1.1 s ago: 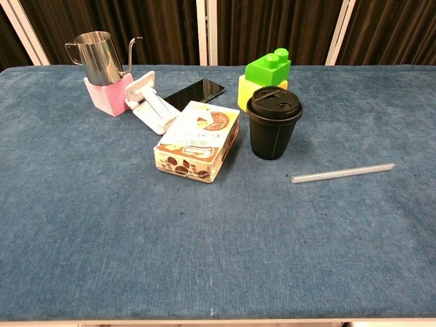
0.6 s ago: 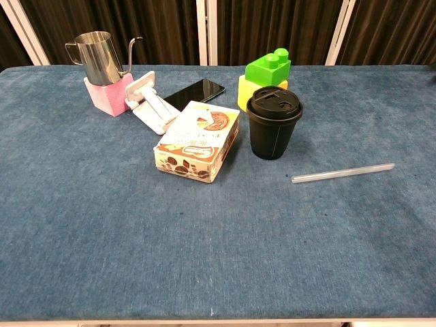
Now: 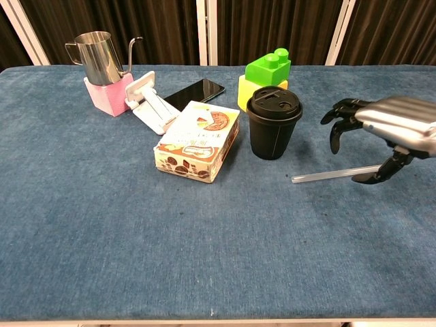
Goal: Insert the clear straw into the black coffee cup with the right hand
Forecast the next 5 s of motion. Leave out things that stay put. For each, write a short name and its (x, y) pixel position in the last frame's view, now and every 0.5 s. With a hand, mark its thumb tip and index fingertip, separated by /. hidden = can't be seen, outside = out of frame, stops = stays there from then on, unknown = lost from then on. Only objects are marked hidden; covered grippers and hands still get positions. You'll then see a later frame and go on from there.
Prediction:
clear straw: (343, 173) (344, 174) (348, 175) (357, 114) (323, 52) (279, 31) (270, 43) (274, 52) (281, 76) (291, 102) (291, 102)
right robot hand: (353, 178)/(334, 152) (345, 185)/(332, 166) (343, 181)/(340, 173) (351, 118)/(352, 108) (320, 44)/(322, 37) (275, 16)/(278, 11) (264, 34)/(269, 28) (268, 43)/(272, 37) (267, 55)/(269, 40) (299, 55)/(314, 22) (344, 44)/(387, 5)

